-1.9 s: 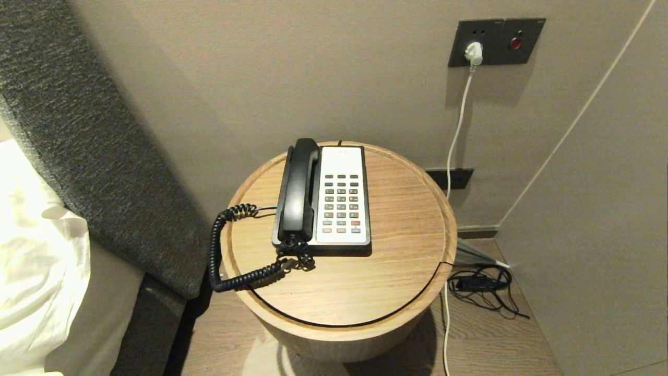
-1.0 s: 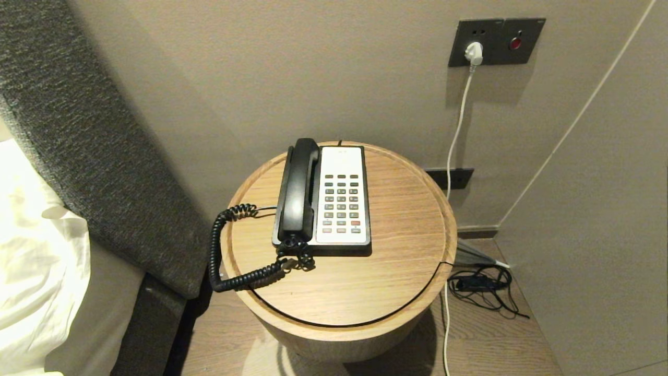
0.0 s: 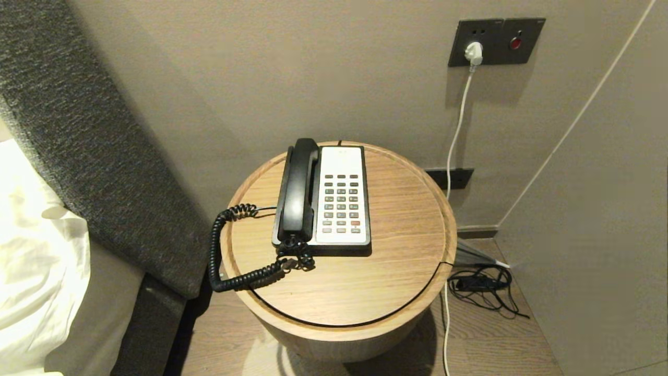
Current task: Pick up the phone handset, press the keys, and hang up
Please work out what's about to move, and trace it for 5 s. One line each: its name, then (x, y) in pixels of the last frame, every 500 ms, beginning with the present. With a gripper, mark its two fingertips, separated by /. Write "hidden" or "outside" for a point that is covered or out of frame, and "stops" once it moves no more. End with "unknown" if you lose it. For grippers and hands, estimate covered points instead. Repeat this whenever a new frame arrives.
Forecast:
robot's left gripper: outside (240, 122)/(242, 121) (280, 171)/(282, 171) (296, 173)/(298, 174) (287, 172)/(313, 181) (270, 170)/(316, 188) (263, 173)/(318, 187) (268, 181)/(328, 187) (264, 184)/(324, 189) (264, 183)/(323, 187) (275, 186)/(316, 188)

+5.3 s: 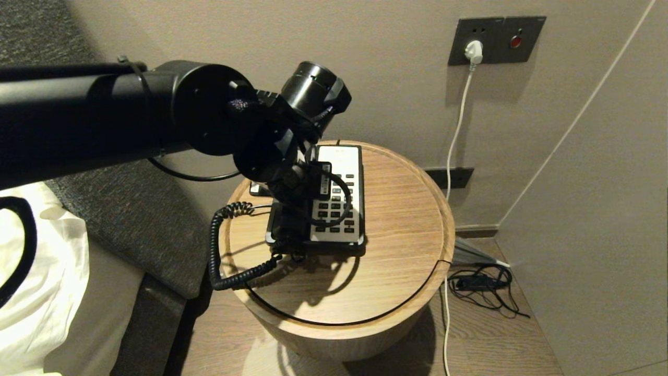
black phone handset: (294, 190) (287, 189) (236, 188) (181, 187) (125, 188) (62, 204) (54, 202) (46, 215) (47, 224) (48, 232) (48, 239)
robot's left gripper: (283, 187)/(309, 189) (283, 184)/(305, 185) (276, 169)/(300, 169) (241, 148)/(270, 145) (120, 181)/(153, 178) (54, 196)/(85, 191) (49, 197)/(79, 190) (38, 210)/(68, 204) (40, 220)/(70, 214) (43, 227)/(74, 221) (43, 233)/(74, 227)
robot's right gripper: outside outside outside outside outside outside (477, 103)/(479, 103) (368, 176)/(369, 176) (346, 203)/(348, 203) (337, 206)/(339, 206) (339, 204)/(340, 204)

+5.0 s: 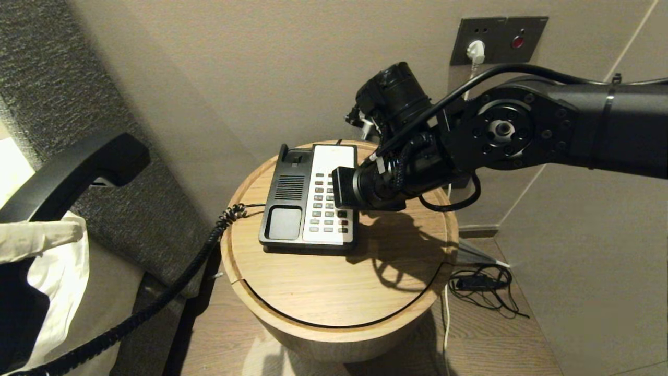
black phone handset: (48, 239) (51, 245) (52, 249) (52, 253) (52, 253) (51, 256) (51, 257) (52, 259) (52, 262) (53, 265) (54, 269)
robot's left gripper: (43, 233)/(74, 227) (44, 237)/(75, 232) (46, 240)/(77, 235) (47, 245)/(78, 241) (45, 246)/(76, 241) (44, 248)/(75, 244) (45, 249)/(76, 245) (46, 251)/(77, 247) (46, 254)/(77, 250) stops
robot's right gripper: (339, 204)/(340, 204) (346, 204)/(347, 204) (345, 207)/(347, 207) (346, 212)/(348, 212) (343, 206)/(345, 206) (340, 208)/(341, 208) (339, 212)/(340, 212) (343, 208)/(345, 208) (349, 200)/(350, 200) (350, 217)/(351, 217) (347, 222)/(349, 222)

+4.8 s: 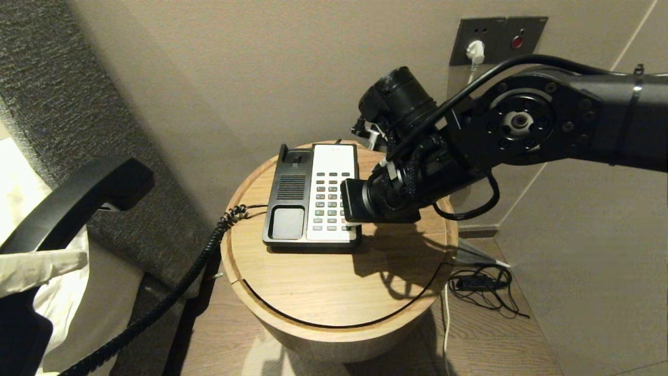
black phone handset: (54, 267) (53, 270) (52, 272) (75, 267) (113, 257) (213, 221) (275, 176) (275, 182) (277, 185) (281, 187) (285, 188)
robot's left gripper: (47, 257)/(78, 254) (46, 260)/(77, 257) (44, 261)/(75, 258) (48, 266)/(79, 263) (113, 244)/(138, 244) (218, 205)/(245, 210) (269, 169)/(295, 173) (273, 170)/(296, 170) (271, 173)/(294, 172) (274, 180)/(298, 179) (283, 183)/(306, 181)
robot's right gripper: (348, 220)/(349, 220) (347, 224)/(349, 224) (347, 225)/(348, 225) (360, 200)/(362, 201) (455, 170)/(457, 170) outside outside outside outside outside outside

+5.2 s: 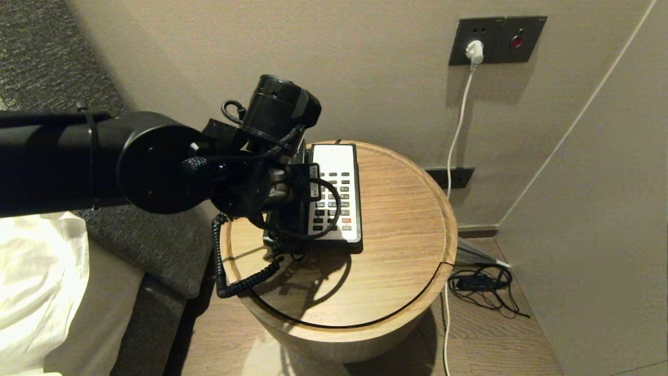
robot's left gripper: (284, 185)/(306, 183) (282, 187)/(304, 185) (273, 188)/(312, 184) (259, 178)/(296, 173) (203, 208)/(206, 208) (130, 266)/(132, 266) (111, 298)/(114, 297) (112, 305)/(115, 305) (115, 314)/(117, 314) (116, 318)/(118, 318) (116, 321)/(119, 321)
robot's right gripper: outside outside outside outside outside (586, 196)/(587, 197) (407, 222)/(409, 222) (354, 237)/(356, 237) (343, 235)/(345, 235) (348, 224)/(349, 224) (347, 223)/(349, 223)

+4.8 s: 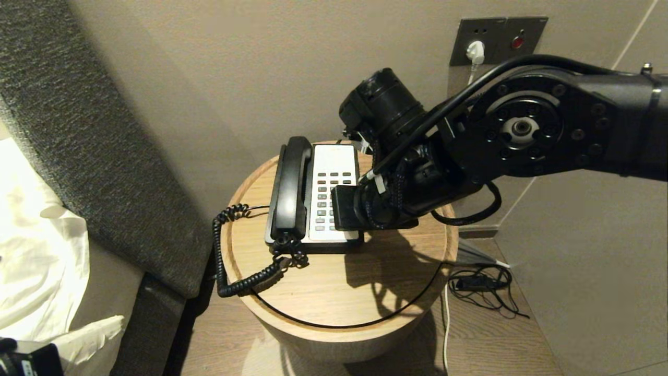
robot's left gripper: (116, 320)/(119, 319) (116, 322)/(119, 322) (116, 325)/(118, 324) (115, 326)/(117, 326) (101, 338)/(104, 338) outside outside outside outside outside outside
robot's right gripper: (346, 223)/(348, 223) (350, 222)/(351, 222) (353, 223)/(354, 223) (359, 218)/(360, 218) (421, 183)/(423, 183) (630, 181)/(632, 182) outside outside outside stops

